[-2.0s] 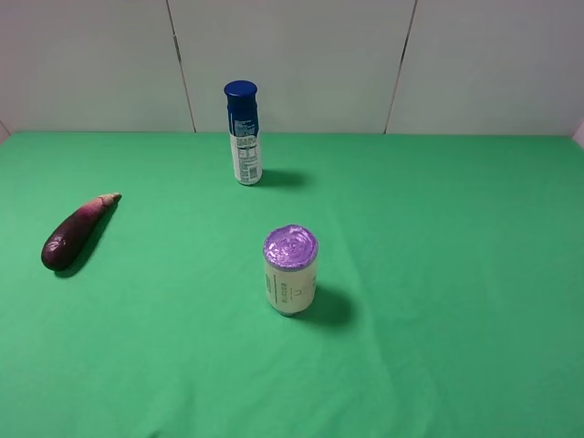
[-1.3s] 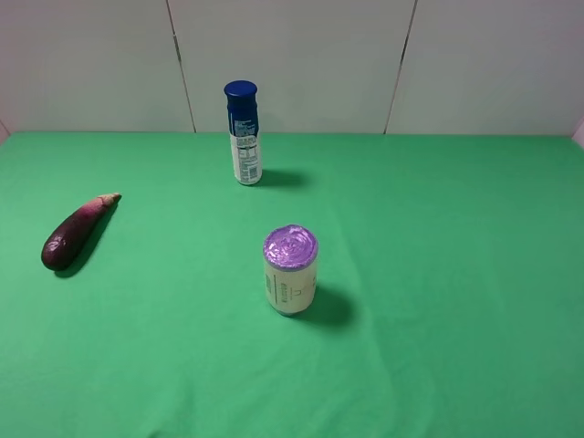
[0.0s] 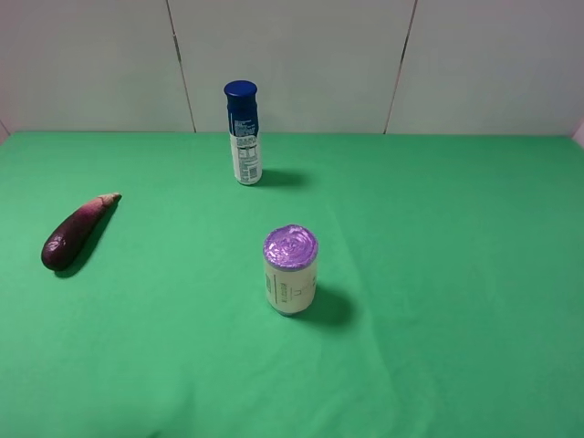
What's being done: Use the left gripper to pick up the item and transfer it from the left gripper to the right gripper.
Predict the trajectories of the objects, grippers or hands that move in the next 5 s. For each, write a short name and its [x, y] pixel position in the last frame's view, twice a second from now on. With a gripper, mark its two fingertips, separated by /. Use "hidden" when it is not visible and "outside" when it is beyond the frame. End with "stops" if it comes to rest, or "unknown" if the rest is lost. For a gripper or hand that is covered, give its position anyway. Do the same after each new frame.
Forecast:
purple eggplant: [78, 232] [78, 232] [78, 232] [78, 232] [78, 232] [78, 232] [76, 231] [73, 228] [55, 204] [30, 184] [9, 172]
left gripper: outside outside [26, 232]/[0, 228] [64, 246]/[5, 242] [91, 259]/[15, 256] [93, 265]/[23, 262] [75, 264]/[40, 262] [72, 262]/[36, 260] [55, 242]/[17, 238] [29, 227]/[0, 222] [1, 222]/[0, 208]

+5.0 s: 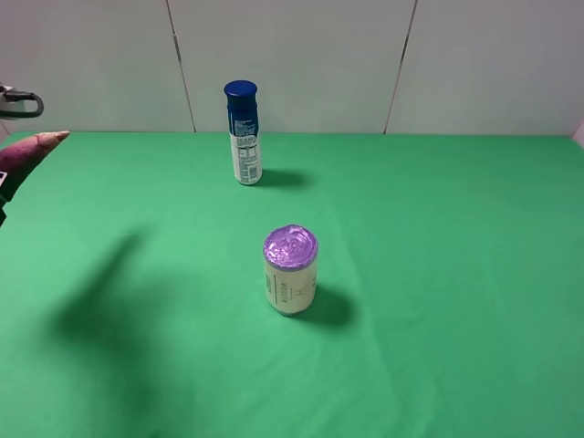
purple eggplant: [9, 172] [62, 138] [115, 77] [168, 56] [188, 86] [217, 159] [227, 167] [233, 179] [244, 174] [276, 153] [290, 157]
left gripper: [1, 222]/[0, 208] [33, 192]/[11, 164] [77, 140]/[49, 105] [120, 133]/[93, 93] [124, 161]/[107, 118] [149, 208]/[144, 171] [164, 211]/[158, 176] [172, 220]/[167, 186] [187, 215]/[183, 181] [223, 193]/[218, 161] [239, 196]/[233, 163]
right gripper: outside outside outside [466, 166]/[530, 141] [428, 149]/[480, 120] [414, 156]/[463, 123] [359, 170]/[403, 139] [328, 155]/[371, 128] [309, 159]/[349, 137] [309, 168]/[347, 141] [312, 171]/[345, 147]

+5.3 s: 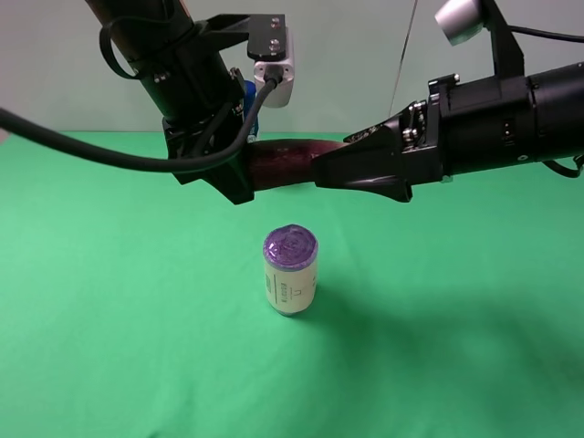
purple eggplant: [296, 162] [295, 164] [296, 164] [298, 164] [300, 164] [303, 161] [309, 161] [318, 161] [319, 161] [321, 164] [325, 167]
left gripper: [245, 202]/[239, 168] [244, 203]/[238, 169] [245, 202]/[240, 168] [260, 200]/[249, 159] [266, 194]/[250, 145] [212, 165]/[196, 107] [147, 131]/[120, 63] [84, 88]/[41, 18] outside outside outside
right gripper: [314, 172]/[344, 150] [326, 167]/[339, 156] [328, 167]/[340, 156] [329, 170]/[341, 158] [330, 172]/[343, 159] [334, 170]/[346, 158] [339, 170]/[350, 158] [344, 169]/[356, 158] [345, 169]/[357, 158] [346, 172]/[358, 161] [349, 175]/[361, 164]

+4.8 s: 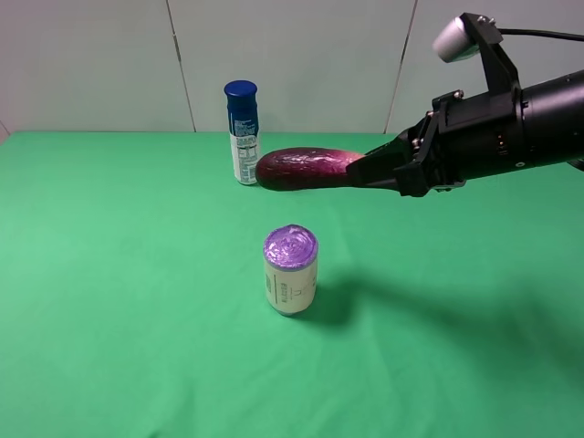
purple eggplant: [323, 169] [335, 163] [367, 160] [406, 172] [422, 197] [425, 223] [424, 236] [424, 248] stops
right gripper: [348, 176]/[360, 165] [356, 171]/[368, 160] [385, 167]/[397, 157] [420, 177]/[433, 167] [430, 201]/[444, 190] [421, 223]/[438, 213] [415, 246]/[437, 233] [413, 264]/[452, 246] [414, 275]/[485, 246] [425, 264]/[497, 239] [458, 247]/[528, 228]

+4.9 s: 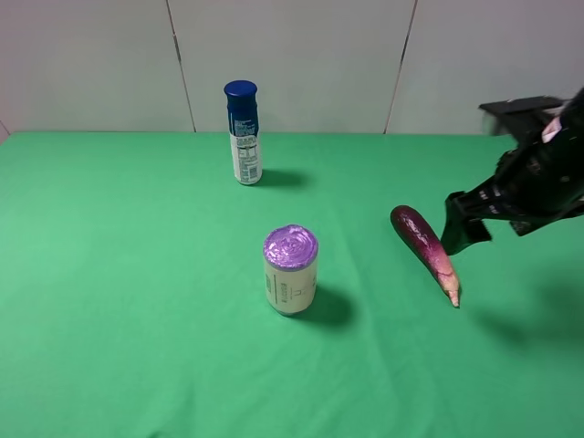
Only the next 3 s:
right gripper: [448, 249]/[518, 229] [510, 238]/[581, 224] outside outside outside outside outside

